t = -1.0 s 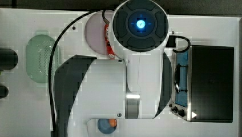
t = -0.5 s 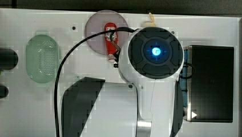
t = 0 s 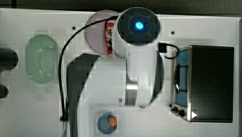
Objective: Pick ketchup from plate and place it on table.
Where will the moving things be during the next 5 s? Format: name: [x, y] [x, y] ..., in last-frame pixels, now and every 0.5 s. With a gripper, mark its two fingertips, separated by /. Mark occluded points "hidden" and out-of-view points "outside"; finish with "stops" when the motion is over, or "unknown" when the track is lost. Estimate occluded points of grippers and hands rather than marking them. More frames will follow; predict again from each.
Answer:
red ketchup bottle: [111, 41] hidden hidden hidden hidden hidden hidden hidden hidden hidden [129, 82]
gripper: [134, 68]/[117, 51] [123, 60]/[106, 52] [124, 52]/[107, 48] [124, 44]/[109, 42] [119, 43]/[105, 41] [117, 39]/[107, 38] [118, 41]/[107, 40] [129, 43]/[114, 39] [136, 60]/[122, 52] [134, 78]/[124, 72] [135, 86]/[123, 77]

